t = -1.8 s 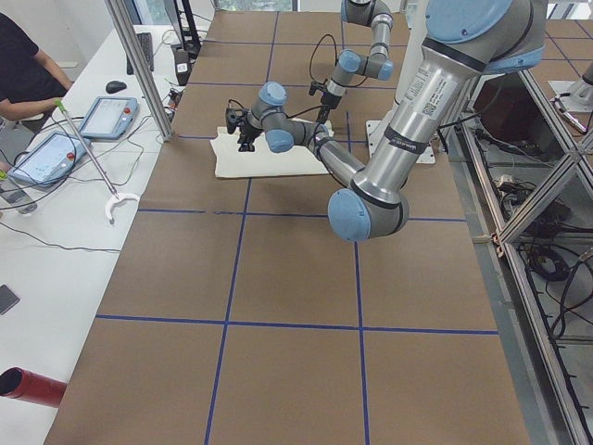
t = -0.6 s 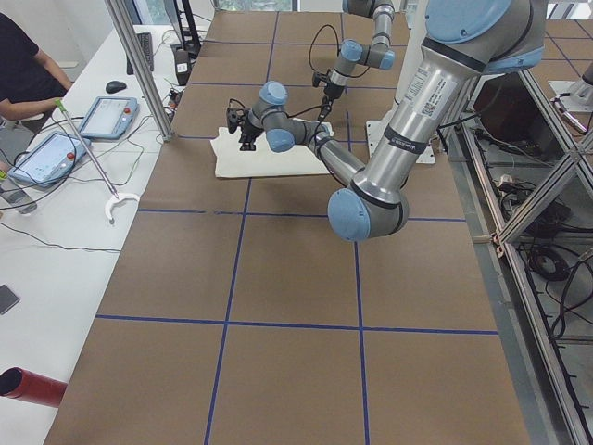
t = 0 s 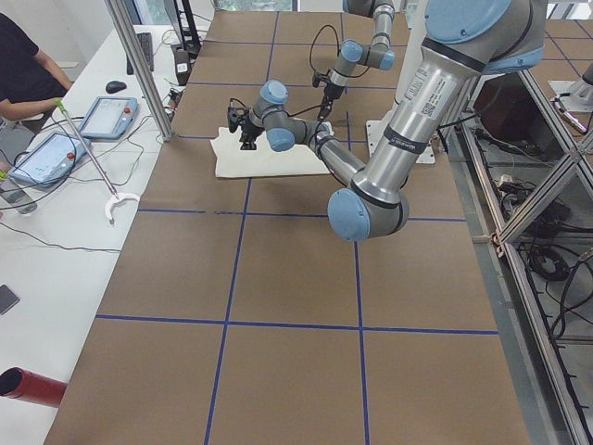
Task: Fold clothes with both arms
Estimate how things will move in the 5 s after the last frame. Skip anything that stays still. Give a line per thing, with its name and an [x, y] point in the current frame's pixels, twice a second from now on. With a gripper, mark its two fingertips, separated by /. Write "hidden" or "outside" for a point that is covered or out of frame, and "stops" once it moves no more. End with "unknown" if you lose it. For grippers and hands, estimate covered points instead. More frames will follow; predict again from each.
cream shirt: [274, 150] [274, 150] [274, 150] [274, 150] [274, 150] [274, 150] [275, 150] [279, 148] [283, 146] [287, 144] [292, 142]
robot's left gripper: [243, 150]/[241, 142] [246, 144]/[245, 136] [253, 131]/[252, 123] [253, 130]/[252, 123] [254, 132]/[253, 124] [254, 132]/[253, 124] [254, 132]/[253, 124] [262, 133]/[260, 125] [306, 138]/[300, 128] [337, 151]/[329, 140] [353, 162]/[340, 147]
robot's right gripper: [319, 123]/[319, 121] [320, 125]/[324, 119] [320, 126]/[327, 123] [318, 127]/[326, 124] [317, 128]/[325, 125] [318, 129]/[325, 126] [321, 128]/[322, 128] [324, 126]/[325, 126] [333, 120]/[333, 120] [339, 120]/[339, 120] [340, 120]/[340, 119]

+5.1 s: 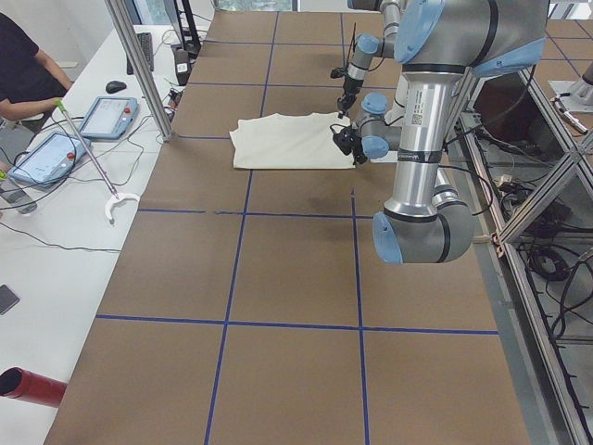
cream shirt: [293, 142] [293, 142] [293, 142] [294, 142] [298, 141] [303, 140] [304, 138] [299, 138] [289, 140] [284, 141] [280, 142]
robot's left gripper: [353, 163]/[341, 148] [354, 167]/[346, 158] [357, 167]/[350, 159] [356, 165]/[353, 162] [355, 162]/[355, 162] [363, 152]/[363, 152] [371, 131]/[371, 131] [337, 118]/[337, 118] [300, 130]/[300, 130] [277, 142]/[277, 142] [269, 150]/[269, 150]
robot's right gripper: [340, 120]/[340, 119] [339, 119]/[340, 119] [339, 119]/[340, 119] [339, 119]/[340, 119] [339, 118]/[340, 118] [344, 114]/[345, 114] [347, 104]/[348, 104] [322, 96]/[322, 96] [288, 102]/[289, 102] [270, 110]/[271, 110] [262, 117]/[262, 117]

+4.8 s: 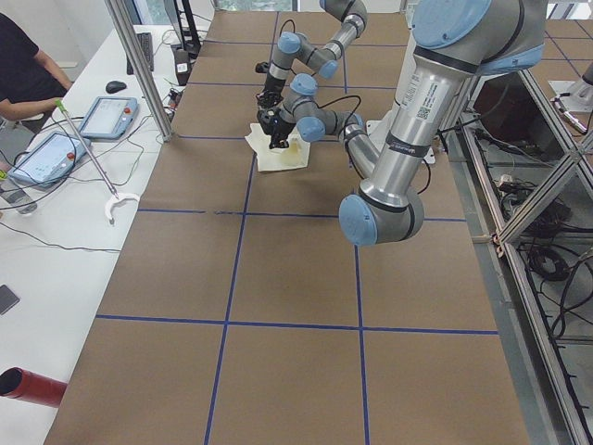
robot's left gripper: [272, 147]/[272, 147] [261, 158]/[261, 158] [257, 158]/[257, 157] [254, 150]/[253, 146] [259, 156]/[258, 152] [280, 162]/[279, 158] [284, 164]/[282, 160] [284, 163]/[283, 159] [286, 163]/[284, 159] [302, 157]/[300, 154] [308, 150]/[308, 150]
robot's right gripper: [264, 116]/[265, 116] [258, 121]/[259, 121] [250, 123]/[256, 122] [252, 122]/[252, 122] [251, 121]/[251, 121] [246, 121]/[253, 121] [243, 122]/[255, 121] [246, 125]/[260, 124] [253, 127]/[255, 127] stops

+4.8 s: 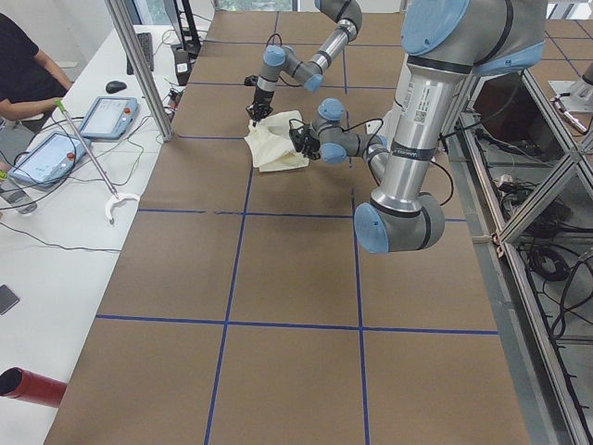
robot's left gripper: [307, 155]/[306, 152] [318, 148]/[318, 148] [324, 139]/[324, 138] [301, 151]/[300, 149] [296, 152]/[294, 148] [288, 149]/[286, 145] [288, 158]/[284, 149] [290, 156]/[284, 143] [293, 156]/[290, 150] [296, 155]/[296, 155] [298, 158]/[298, 158]

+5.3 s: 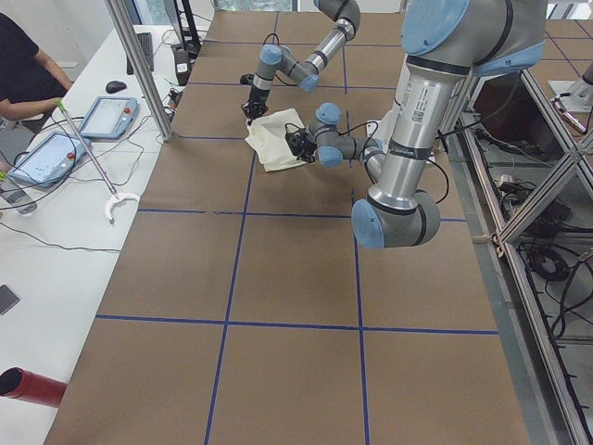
robot's left gripper: [298, 159]/[298, 158] [298, 156]/[296, 151] [287, 145]/[285, 141] [277, 136]/[277, 136] [265, 144]/[265, 144] [244, 153]/[244, 153] [238, 151]/[238, 150] [234, 178]/[234, 178] [205, 232]/[205, 232] [212, 278]/[218, 268] [209, 306]/[225, 276]
robot's right gripper: [249, 126]/[250, 126] [243, 123]/[250, 123] [241, 113]/[257, 112] [244, 100]/[259, 99] [245, 98]/[260, 97] [246, 98]/[260, 97] [246, 96]/[260, 94] [253, 70]/[262, 66] [261, 31]/[265, 25] [274, 14]/[275, 7] [285, 13]/[286, 5]

